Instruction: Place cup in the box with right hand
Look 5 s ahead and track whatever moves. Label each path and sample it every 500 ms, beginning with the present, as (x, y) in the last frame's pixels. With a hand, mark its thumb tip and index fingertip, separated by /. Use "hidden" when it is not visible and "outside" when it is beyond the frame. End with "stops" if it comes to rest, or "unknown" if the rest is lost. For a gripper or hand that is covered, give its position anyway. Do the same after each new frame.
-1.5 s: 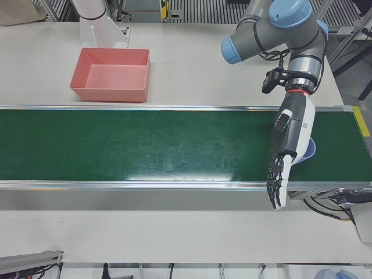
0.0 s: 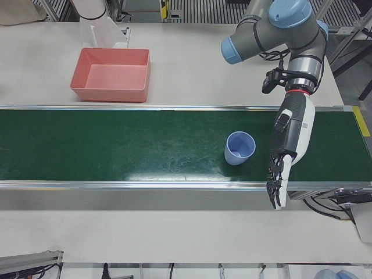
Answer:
blue plastic cup: (239, 148) (222, 148) (204, 148) (185, 148) (166, 148) (147, 148) (127, 148) (111, 147) (95, 147) (74, 147) (51, 147)

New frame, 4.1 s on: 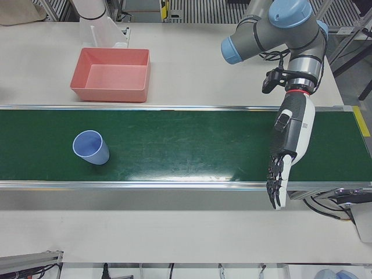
blue plastic cup: (91, 147) (68, 147) (45, 147) (28, 147) (13, 147) (1, 147) hidden hidden hidden hidden hidden

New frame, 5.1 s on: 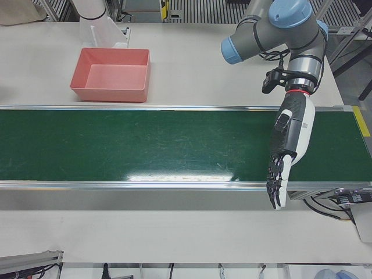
blue plastic cup: hidden hidden hidden hidden (9, 32) (31, 30) (65, 46) (98, 62) (132, 79) (138, 80) (138, 80)
left robot hand: outside outside outside outside (13, 8)/(11, 39) (37, 9)/(40, 39) (31, 11)/(36, 43) (24, 14)/(30, 47) (17, 16)/(24, 52) outside outside

